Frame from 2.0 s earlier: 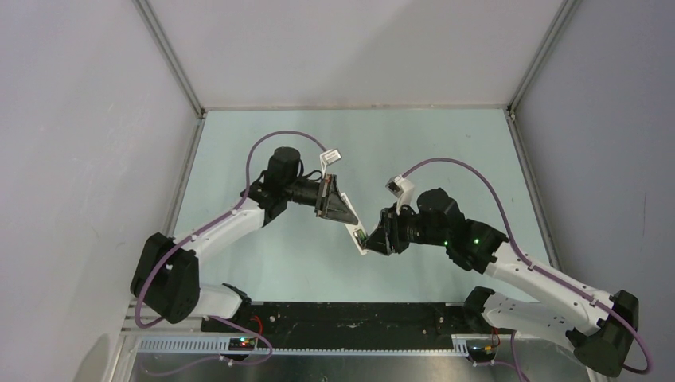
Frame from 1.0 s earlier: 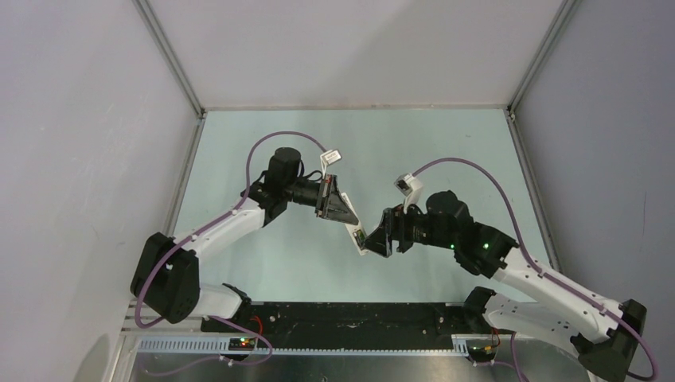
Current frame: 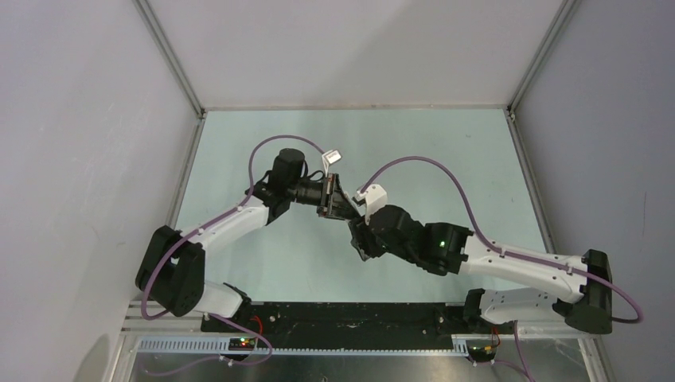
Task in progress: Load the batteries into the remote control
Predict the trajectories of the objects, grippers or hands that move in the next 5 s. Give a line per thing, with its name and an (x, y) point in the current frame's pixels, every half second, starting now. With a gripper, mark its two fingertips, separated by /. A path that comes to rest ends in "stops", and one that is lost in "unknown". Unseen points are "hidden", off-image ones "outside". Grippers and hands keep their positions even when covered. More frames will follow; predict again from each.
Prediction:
white remote control: (355, 222) (355, 221) (355, 219) (355, 218) (354, 219) (345, 221) (332, 218) (330, 224) (335, 226) stops
robot's left gripper: (359, 219)/(361, 218) (357, 216)/(362, 214) (350, 209)/(359, 206) (354, 205)/(357, 204) (355, 208)/(358, 207) (341, 211)/(343, 210) (328, 205)/(330, 204) (327, 214)/(330, 212) (332, 218)/(335, 217) stops
robot's right gripper: (353, 241)/(368, 231) (357, 239)/(368, 233) (356, 236)/(367, 231) (353, 236)/(363, 233) (350, 233)/(370, 228) (381, 225)/(398, 224) (384, 238)/(397, 235) (373, 237)/(390, 232) (341, 234)/(361, 226) (338, 237)/(359, 227) (330, 247)/(351, 238)

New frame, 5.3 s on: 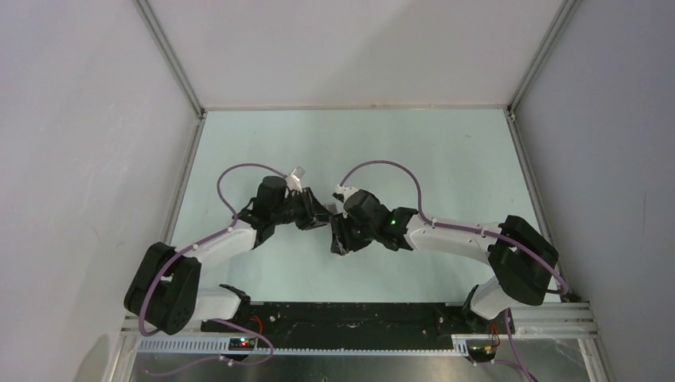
white remote control: (336, 228) (337, 230) (350, 246) stops
robot's left gripper: (334, 220)/(337, 218) (321, 222)/(333, 216) (290, 224)/(307, 216) (286, 226)/(302, 218) stops
robot's right gripper: (333, 249)/(344, 244) (335, 250)/(344, 246) (355, 261)/(364, 256) (356, 265)/(365, 259) (351, 266)/(366, 256) (363, 233)/(382, 225) (377, 239)/(393, 229) (377, 239)/(391, 231) stops

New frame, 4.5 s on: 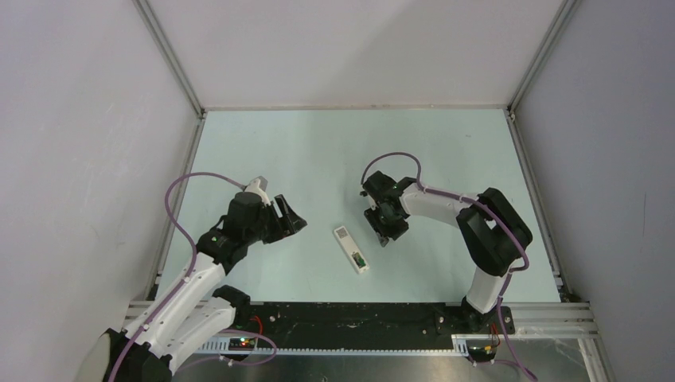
white battery cover: (381, 232) (381, 232) (381, 232) (381, 232) (381, 232) (381, 232) (375, 228) (360, 229) (351, 232) (346, 232) (345, 232)
robot's left gripper: (287, 229)/(304, 222) (287, 229)/(304, 222) (287, 229)/(304, 222) (287, 229)/(304, 222) (287, 229)/(305, 222) (288, 230)/(306, 223) (292, 228)/(310, 221) (314, 217)/(329, 213) (329, 227)/(343, 224) (337, 228)/(343, 226) (341, 228)/(341, 228)
robot's right gripper: (383, 244)/(393, 239) (381, 242)/(391, 237) (379, 241)/(391, 235) (380, 241)/(388, 237) (382, 239)/(388, 237) (383, 239)/(389, 237) (375, 236)/(382, 234) (355, 240)/(361, 238) (345, 242)/(351, 240) stops

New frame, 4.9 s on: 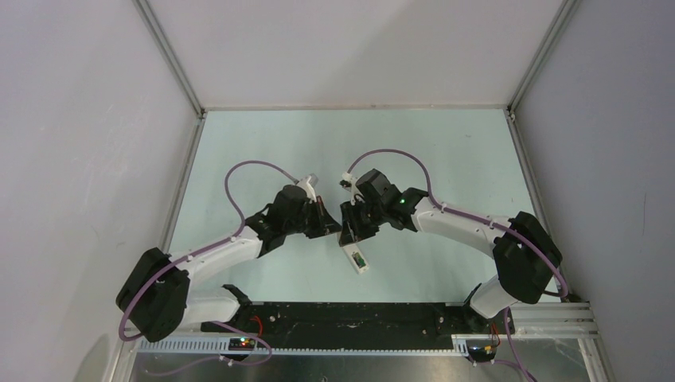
white battery cover: (345, 232) (343, 232) (344, 234) (344, 235) (344, 235) (346, 230) (357, 224) (373, 239) (364, 273) (362, 270) (368, 260)
robot's left gripper: (341, 228)/(341, 228) (340, 223)/(340, 223) (344, 226)/(344, 226) (345, 224)/(345, 224) (344, 223)/(344, 223) (345, 219)/(346, 218) (338, 222)/(350, 212) (320, 223)/(335, 216) (313, 226)/(331, 220) (312, 222)/(331, 217) (319, 220)/(336, 216)
robot's right gripper: (341, 243)/(346, 241) (338, 242)/(349, 235) (343, 256)/(352, 239) (341, 245)/(350, 230) (339, 241)/(344, 231) (344, 228)/(344, 228) (353, 226)/(353, 226) (377, 239)/(377, 239) (364, 284)/(364, 284) (362, 268)/(362, 268) (373, 252)/(373, 252)

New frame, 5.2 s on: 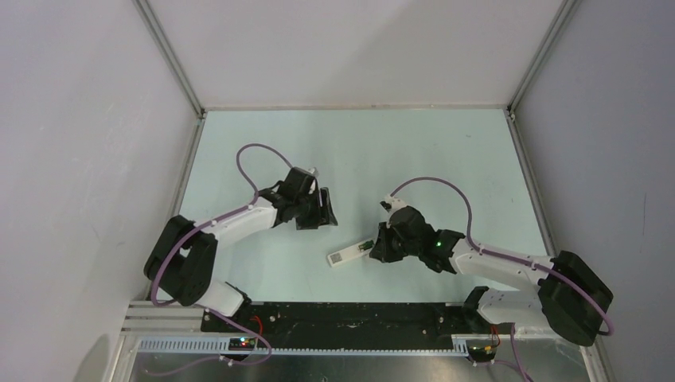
white battery cover: (371, 256) (367, 248) stops
robot's left gripper: (319, 226)/(336, 222) (316, 245)/(337, 240) (316, 250)/(336, 245) (321, 256)/(338, 251) stops
robot's right gripper: (372, 253)/(372, 253) (370, 245)/(370, 245) (368, 240)/(368, 240) stops

